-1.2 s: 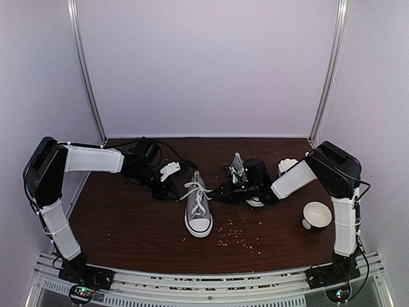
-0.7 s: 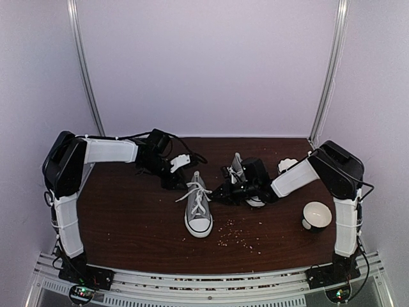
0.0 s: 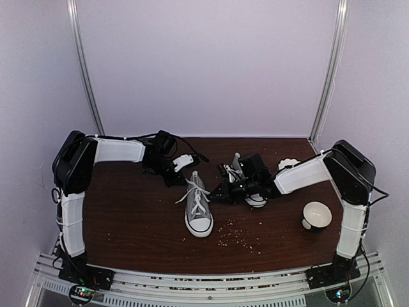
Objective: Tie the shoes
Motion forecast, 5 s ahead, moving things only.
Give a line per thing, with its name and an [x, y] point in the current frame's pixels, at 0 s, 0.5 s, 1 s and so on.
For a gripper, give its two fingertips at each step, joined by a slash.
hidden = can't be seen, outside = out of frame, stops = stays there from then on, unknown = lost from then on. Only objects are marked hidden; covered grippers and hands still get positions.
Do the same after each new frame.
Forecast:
grey sneaker with white laces: [199, 207] [199, 207] [199, 207] [199, 207] [199, 207] [199, 207] [199, 207] [201, 204] [209, 196] [215, 189] [217, 187]
robot's left gripper: [185, 183]/[185, 183] [183, 185]/[183, 185] [182, 186]/[182, 186] [181, 190]/[181, 190] [179, 201]/[179, 201] [179, 201]/[181, 202] [170, 188]/[176, 195] [147, 174]/[158, 182] [147, 178]/[159, 185] [147, 178]/[159, 185] [142, 174]/[155, 182]
robot's right gripper: [208, 199]/[208, 199] [212, 208]/[212, 208] [215, 210]/[215, 210] [215, 207]/[215, 207] [220, 204]/[220, 204] [218, 205]/[221, 205] [219, 188]/[228, 188] [183, 169]/[202, 166] [195, 179]/[196, 178] [209, 160]/[209, 160] [202, 165]/[223, 158]

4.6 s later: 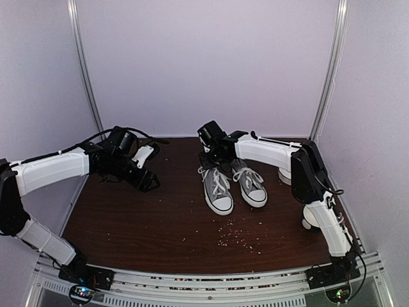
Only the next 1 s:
robot's left gripper: [147, 178]/[159, 185] [131, 167]/[146, 175] [79, 163]/[104, 168]
robot's right gripper: [208, 162]/[210, 161] [212, 153]/[236, 146] [287, 172]/[310, 173]

